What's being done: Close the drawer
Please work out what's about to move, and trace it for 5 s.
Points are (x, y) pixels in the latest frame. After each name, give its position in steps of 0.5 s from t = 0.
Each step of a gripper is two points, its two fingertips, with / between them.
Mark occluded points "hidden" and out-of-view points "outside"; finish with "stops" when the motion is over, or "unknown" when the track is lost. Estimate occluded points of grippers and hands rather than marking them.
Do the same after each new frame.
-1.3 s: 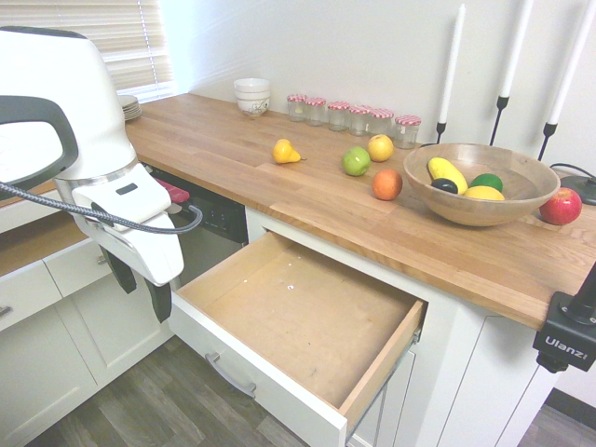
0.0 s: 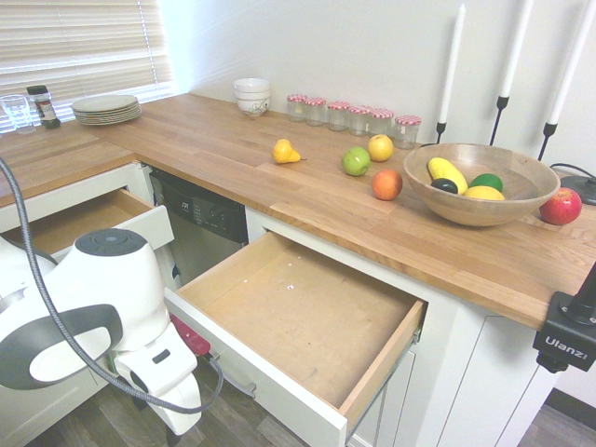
white wooden drawer with metal handle: (296, 337) (296, 337) (296, 337) (296, 337) (297, 337) (300, 335) (304, 332) (309, 329) (320, 318) (331, 308) (337, 300)
gripper: (176, 438)/(147, 406) outside/(174, 421) (221, 441)/(189, 414) (225, 434)/(194, 409) (218, 421)/(202, 409) (214, 416)/(208, 411) (224, 402)/(224, 402) (244, 381)/(244, 381) (272, 357)/(272, 357) (290, 335)/(290, 335) (305, 324)/(305, 324)

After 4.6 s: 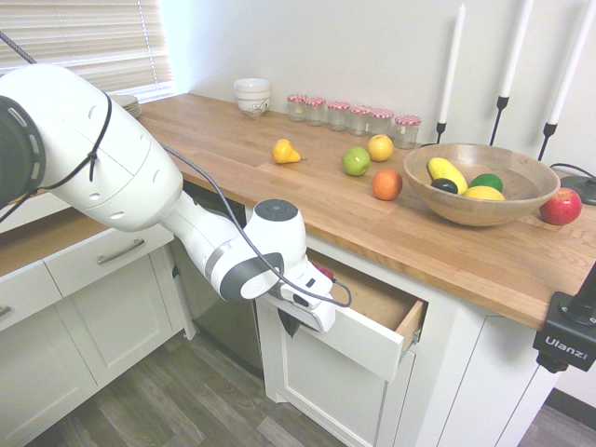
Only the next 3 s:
white wooden drawer with metal handle: (332, 305) (338, 299) (342, 291) stops
gripper: (293, 332)/(293, 332) (307, 322)/(307, 322) (319, 311)/(319, 311) (318, 311)/(318, 311) (299, 333)/(299, 333) (265, 337)/(265, 337) (212, 359)/(212, 359)

